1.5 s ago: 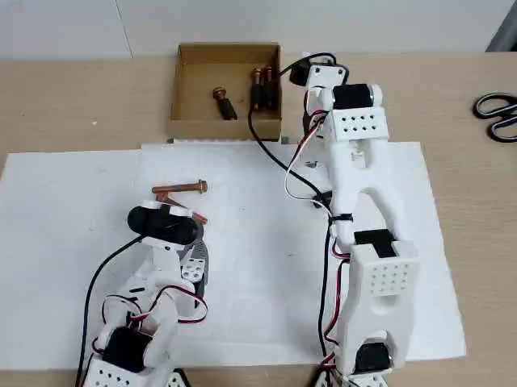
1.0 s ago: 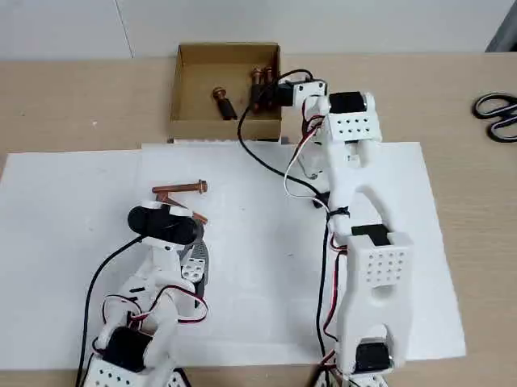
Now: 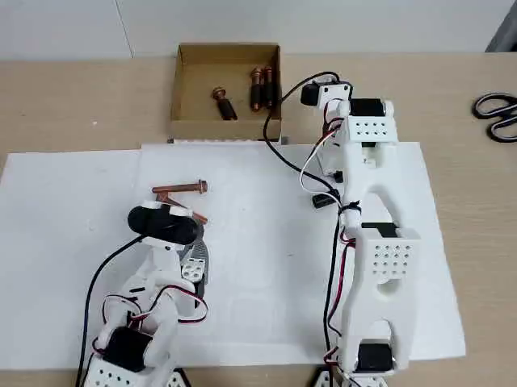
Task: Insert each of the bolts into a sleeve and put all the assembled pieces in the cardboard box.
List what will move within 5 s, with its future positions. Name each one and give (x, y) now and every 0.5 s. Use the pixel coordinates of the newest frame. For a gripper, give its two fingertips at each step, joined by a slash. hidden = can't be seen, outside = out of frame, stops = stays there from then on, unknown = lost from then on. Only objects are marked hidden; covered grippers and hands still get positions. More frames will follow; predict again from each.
black sleeve: (344, 175) (347, 169) (349, 163) hidden hidden hidden hidden hidden hidden hidden hidden
left gripper: (191, 219)/(199, 221) (189, 216)/(198, 218) (187, 214)/(196, 216) (171, 196)/(183, 197) (155, 177)/(170, 178) (153, 200)/(170, 190) (155, 210)/(172, 195) (158, 212)/(174, 196) (160, 213)/(176, 197) (161, 214)/(176, 199) (161, 207)/(172, 197)
right gripper: (343, 179)/(354, 166) (345, 171)/(355, 159) (347, 164)/(357, 152) (360, 205)/(374, 198) (373, 247)/(390, 244) (389, 257)/(405, 259) (397, 260)/(414, 263) stops

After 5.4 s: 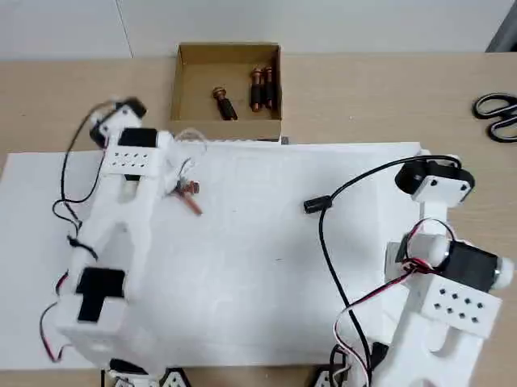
copper bolt: (183, 196) (172, 182) (162, 168) (154, 202) (168, 219) (183, 229) (190, 230) (195, 234) (200, 242) (207, 248) (215, 253)
black sleeve: hidden hidden (340, 223) (273, 242) (237, 250) (221, 257) (217, 263) (218, 262) (220, 260) (222, 259) (226, 259)
left gripper: (170, 193)/(179, 185) (159, 171)/(170, 165) (148, 149)/(162, 146) (138, 186)/(153, 181) (151, 209)/(168, 201) (166, 217)/(183, 209) (174, 217)/(191, 209) (179, 221)/(196, 213) (186, 229)/(204, 223) (194, 236)/(212, 232) (203, 240)/(221, 238)
right gripper: (397, 260)/(413, 263) (364, 245)/(382, 243) (332, 231)/(351, 223) (265, 251)/(283, 240) (228, 258)/(247, 244) (211, 263)/(230, 245) (205, 269)/(226, 250) (208, 268)/(227, 249) (211, 269)/(228, 249) (215, 269)/(229, 248) (219, 267)/(233, 246)

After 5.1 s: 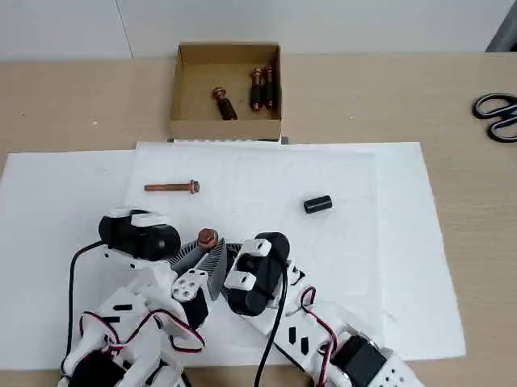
copper bolt: (217, 254) (218, 254) (223, 253) (228, 255) (236, 249) (275, 225) (320, 183) (328, 128) (308, 70) (266, 60) (240, 71)
black sleeve: (227, 259) (227, 258) (227, 255) (229, 256) (236, 249) (275, 225) (320, 182) (327, 129) (308, 70) (266, 60) (240, 70)
left gripper: (205, 241)/(223, 239) (205, 241)/(227, 239) (205, 238)/(238, 241) (198, 230)/(223, 233) (158, 220)/(171, 221) (114, 219)/(123, 219) (123, 230)/(133, 232) (126, 237)/(136, 239) stops
right gripper: (220, 267)/(234, 246) (219, 266)/(235, 245) (218, 262)/(237, 243) (218, 262)/(236, 243) (225, 254)/(244, 238) (264, 228)/(283, 218) (308, 183)/(329, 181) (315, 130)/(337, 133) (297, 75)/(317, 77) (256, 65)/(275, 64) (229, 74)/(251, 71)

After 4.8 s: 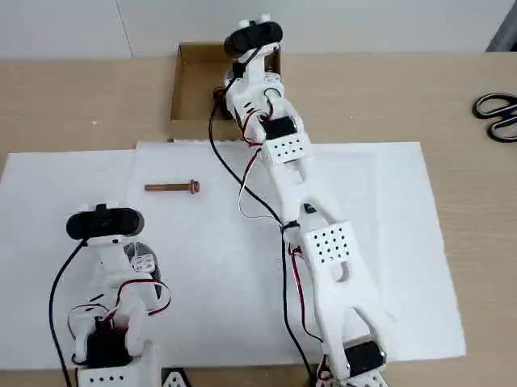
copper bolt: (240, 71) hidden (244, 85) stops
black sleeve: (240, 70) hidden (244, 81) stops
right gripper: (230, 74)/(249, 73) (227, 74)/(255, 69) (250, 81)/(271, 76) (279, 106)/(295, 101) (300, 125)/(313, 115) (324, 173)/(330, 156) (341, 199)/(340, 178) (331, 205)/(329, 182) (326, 212)/(321, 188) (325, 211)/(320, 189) (324, 207)/(319, 186)

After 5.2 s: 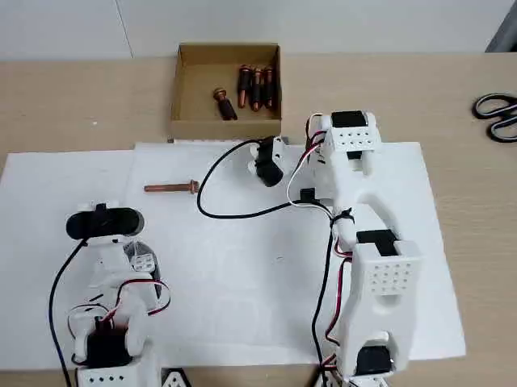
black sleeve: (313, 194) (310, 200) (304, 200) (302, 198) (301, 200) (291, 219) (289, 223) (289, 218) (289, 214) stops
right gripper: (323, 206)/(319, 185) (318, 210)/(314, 189) (309, 207)/(311, 188) (301, 205)/(312, 188) (292, 206)/(313, 191) (283, 230)/(300, 206) (276, 240)/(297, 212) (282, 232)/(295, 209) (283, 225)/(295, 205) (283, 223)/(297, 204) (287, 222)/(299, 204)

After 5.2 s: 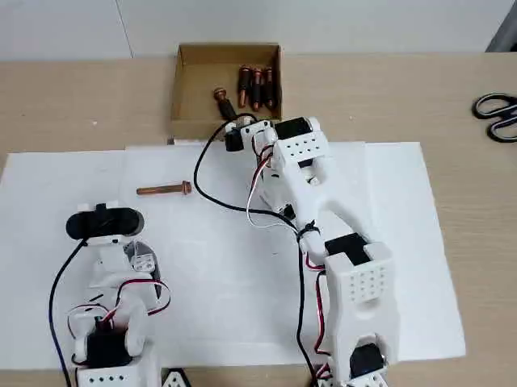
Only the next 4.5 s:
black sleeve: (293, 210) (294, 192) (317, 195) (347, 213) (350, 237) (350, 244) (351, 242) stops
left gripper: (128, 240)/(137, 242) (128, 240)/(137, 242) (128, 240)/(137, 242) (123, 235)/(133, 237) (102, 211)/(112, 212) (72, 161)/(84, 159) (101, 124)/(113, 123) (151, 156)/(162, 161) (164, 174)/(161, 191) (154, 177)/(153, 196)
right gripper: (289, 221)/(300, 203) (289, 201)/(301, 184) (309, 202)/(325, 192) (336, 219)/(358, 217) (339, 237)/(360, 236) (339, 242)/(360, 243) stops

